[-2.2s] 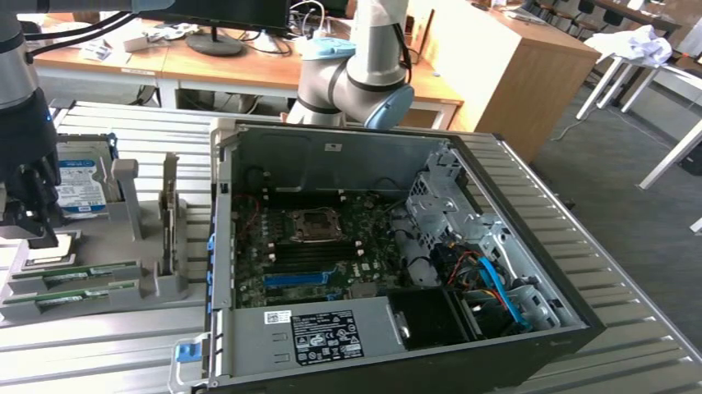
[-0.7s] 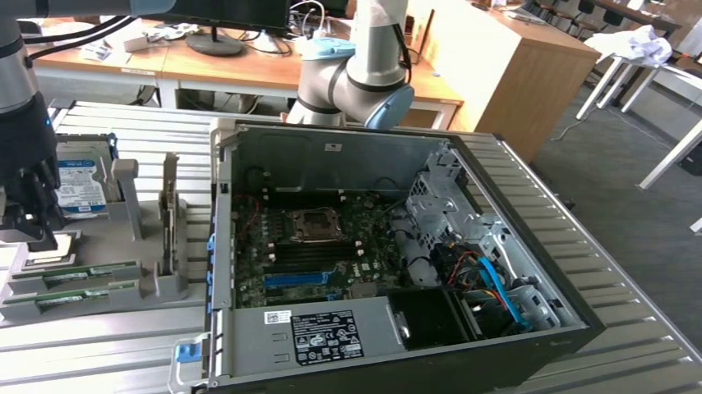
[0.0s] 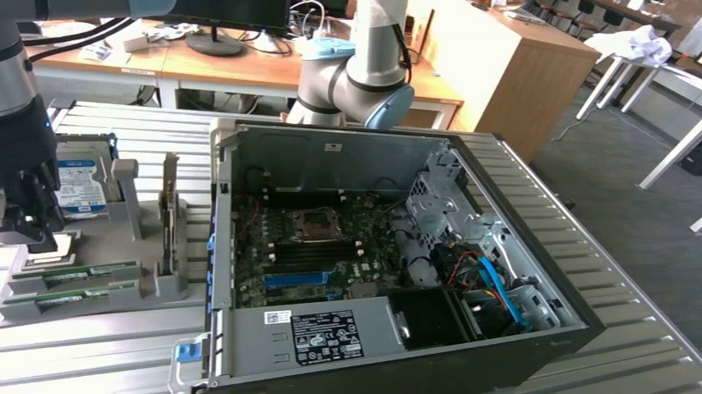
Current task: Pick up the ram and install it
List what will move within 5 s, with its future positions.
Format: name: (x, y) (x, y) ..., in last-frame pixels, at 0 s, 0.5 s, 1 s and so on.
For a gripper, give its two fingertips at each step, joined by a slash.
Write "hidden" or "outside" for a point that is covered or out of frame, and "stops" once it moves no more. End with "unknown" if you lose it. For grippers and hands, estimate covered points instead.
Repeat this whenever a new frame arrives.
gripper: (54, 234)/(48, 252) (54, 235)/(48, 253) (54, 236)/(48, 254) (54, 237)/(48, 255) (54, 238)/(48, 256) (54, 239)/(48, 257) (54, 241)/(48, 258) (54, 242)/(49, 259) (55, 243)/(49, 260) stops

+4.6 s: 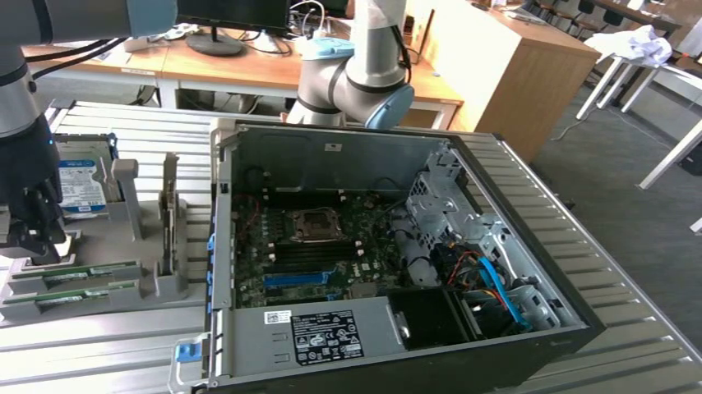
gripper: (56, 245)/(50, 263) (57, 248)/(52, 266) (58, 250)/(52, 268) (61, 252)/(56, 270) (62, 255)/(57, 273) (63, 259)/(58, 277) (62, 264)/(58, 282) (62, 268)/(59, 286) (63, 271)/(60, 289) (71, 272)/(68, 290) (74, 273)/(71, 291)

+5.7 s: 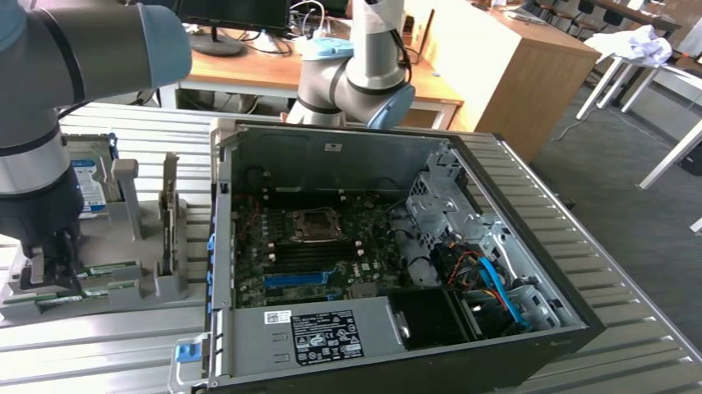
gripper: (75, 276)/(72, 294) (77, 277)/(73, 295) (76, 278)/(73, 296) (74, 280)/(71, 298) (75, 284)/(72, 302) (76, 286)/(73, 304) (77, 288)/(74, 306) (77, 288)/(74, 306) (77, 290)/(74, 305) (76, 297)/(76, 298) (76, 297)/(76, 298)

